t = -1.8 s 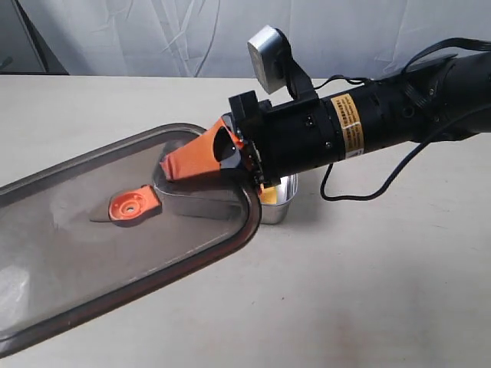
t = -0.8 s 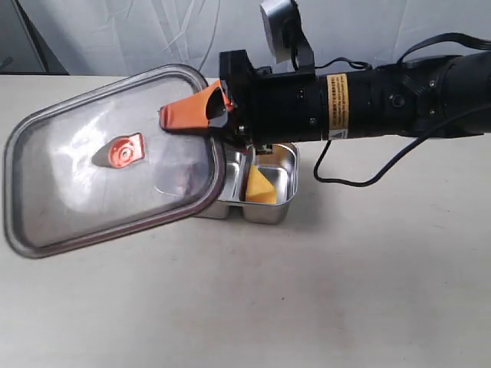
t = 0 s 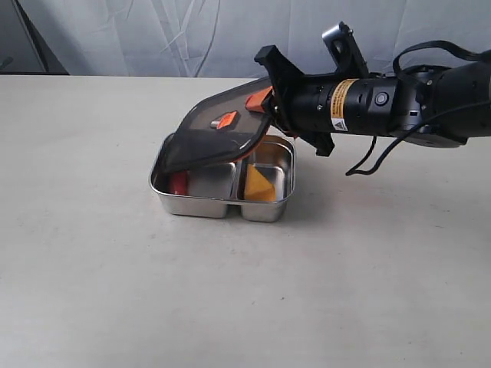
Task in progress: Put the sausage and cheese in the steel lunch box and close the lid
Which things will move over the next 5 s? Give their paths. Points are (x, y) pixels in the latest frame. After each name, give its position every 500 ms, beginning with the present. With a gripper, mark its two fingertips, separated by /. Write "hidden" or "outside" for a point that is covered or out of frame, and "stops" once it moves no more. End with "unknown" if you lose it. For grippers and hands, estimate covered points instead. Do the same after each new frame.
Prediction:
transparent lid with orange valve: (218, 127) (215, 125) (210, 125) (185, 105) (221, 120) (224, 141) (218, 154) stops
robot's left gripper: outside outside outside outside outside outside outside outside (37, 87)/(37, 87) (55, 114)/(56, 114) (103, 161)/(103, 161)
robot's right gripper: (247, 101)/(253, 109) (238, 95)/(244, 103) (229, 91)/(235, 99) (223, 80)/(228, 88) (255, 98)/(260, 105) (259, 106)/(260, 114) (256, 127)/(258, 134) (257, 132)/(259, 139) (257, 132)/(259, 139) stops

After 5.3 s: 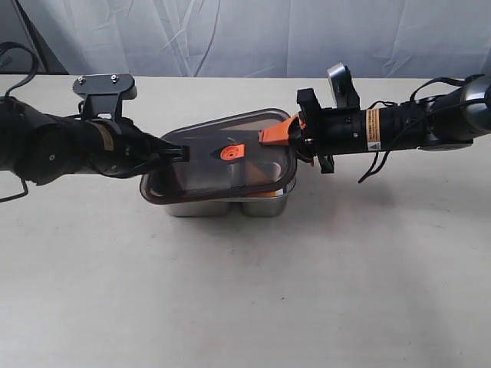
transparent lid with orange valve: (220, 157) (228, 157) (231, 156) (239, 139) (231, 136) (245, 129) (234, 117) (219, 81) (237, 106) (219, 102) (201, 113)
yellow cheese wedge: (259, 181) (256, 172) stops
robot's left gripper: (139, 142)/(139, 142) (142, 143)/(142, 143) (142, 145)/(142, 145) (141, 124)/(142, 124) (131, 115)/(132, 115) (106, 109)/(107, 109) (108, 105)/(108, 105) (108, 106)/(108, 106) (105, 112)/(105, 112) stops
robot's right gripper: (259, 142)/(263, 147) (267, 138)/(272, 142) (270, 137)/(276, 142) (268, 117)/(273, 121) (258, 106)/(261, 111) (276, 104)/(278, 109) (265, 90)/(267, 95) (252, 49)/(256, 52) (275, 92)/(277, 97) (246, 64)/(249, 67) (222, 92)/(226, 93)

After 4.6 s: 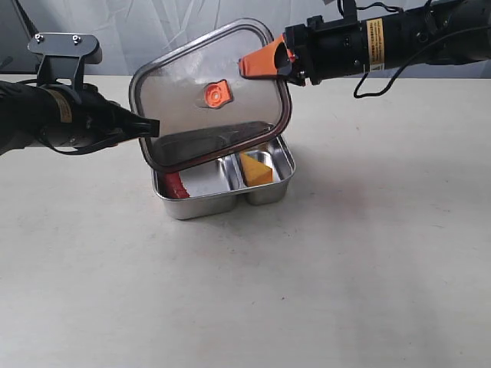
transparent lid with orange valve: (210, 97) (198, 118) (190, 133) (188, 142) (195, 141) (204, 130) (218, 103) (247, 76) (273, 72) (248, 104) (251, 120)
robot's right gripper: (241, 65)/(244, 68) (218, 96)/(222, 97) (206, 116)/(211, 118) (208, 118)/(212, 122) (218, 123)/(223, 123) (239, 105)/(244, 108) (243, 92)/(248, 95) (286, 64)/(293, 65) (302, 59)/(309, 62) (282, 75)/(288, 79) (289, 49)/(291, 56)

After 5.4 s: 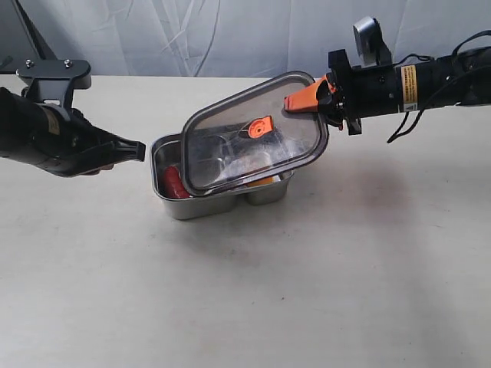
transparent lid with orange valve: (254, 133) (254, 134) (253, 139) (253, 120) (255, 124) (257, 134) (259, 145) (251, 144) (242, 143) stops
robot's left gripper: (89, 149)/(90, 149) (87, 144)/(87, 144) (98, 123)/(99, 123) (100, 111)/(101, 111) (102, 102)/(102, 102) (122, 110)/(122, 110) (78, 46)/(79, 46) outside outside (33, 100)/(33, 99) (22, 133)/(22, 133)
robot's right gripper: (284, 103)/(287, 108) (284, 102)/(286, 107) (286, 115)/(288, 121) (290, 77)/(293, 83) (290, 85)/(293, 91) (290, 98)/(292, 103) (290, 106)/(293, 111) (275, 99)/(278, 104) stops

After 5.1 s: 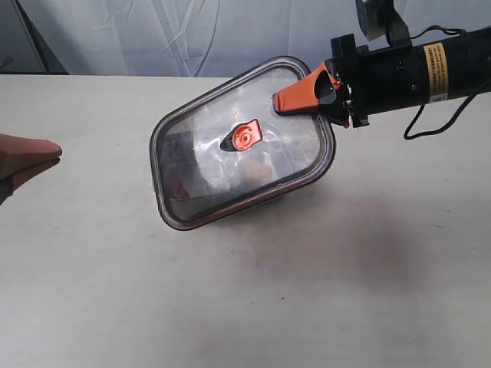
transparent lid with orange valve: (242, 143) (242, 145) (242, 146) (240, 139) (231, 123) (217, 105) (227, 114) (218, 111) (210, 108) (207, 109) (203, 103)
robot's left gripper: (24, 133)/(24, 133) (23, 124)/(23, 124) outside outside (39, 118)/(39, 118) (41, 84)/(41, 84) (39, 84)/(39, 84) (40, 89)/(41, 89) stops
robot's right gripper: (274, 100)/(277, 105) (274, 101)/(277, 105) (274, 102)/(277, 107) (273, 98)/(277, 103) (272, 84)/(275, 90) (260, 67)/(262, 74) (254, 80)/(258, 84) (237, 73)/(243, 75) (243, 81)/(249, 85) (229, 91)/(237, 91) (207, 78)/(216, 74)

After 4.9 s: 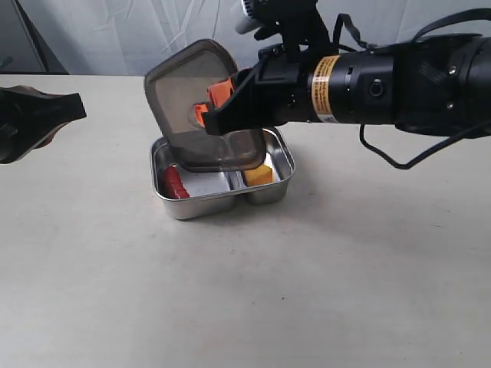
transparent lid with orange valve: (205, 110) (195, 74) (190, 84) (197, 93) (188, 86) (201, 120) (251, 120) (245, 143) (196, 159) (196, 167) (196, 169)
steel lunch box: (222, 171) (222, 171) (222, 171) (222, 171) (222, 171) (222, 171) (222, 171) (222, 171) (198, 187) stops
red sausage: (175, 183) (175, 183) (175, 183) (175, 183) (175, 183) (175, 183) (175, 183) (175, 183) (153, 201) stops
yellow cheese wedge: (255, 171) (255, 171) (255, 171) (255, 171) (255, 171) (255, 171) (255, 171) (255, 171) (240, 194) stops
robot's left gripper: (40, 89)/(40, 89) (40, 89)/(40, 89) (40, 90)/(41, 90) (40, 90)/(41, 90) (40, 90)/(41, 90) (40, 90)/(41, 90) (40, 90)/(41, 90) (40, 90)/(41, 90) (31, 56)/(31, 56) (34, 68)/(35, 68) (38, 79)/(38, 79)
robot's right gripper: (213, 93)/(221, 89) (214, 49)/(223, 50) (205, 67)/(215, 63) (184, 84)/(194, 80) (254, 86)/(261, 93) (234, 105)/(238, 112) (282, 103)/(284, 108) (276, 119)/(279, 124) (232, 131)/(234, 137) (235, 147)/(238, 153) (238, 150)/(241, 154)

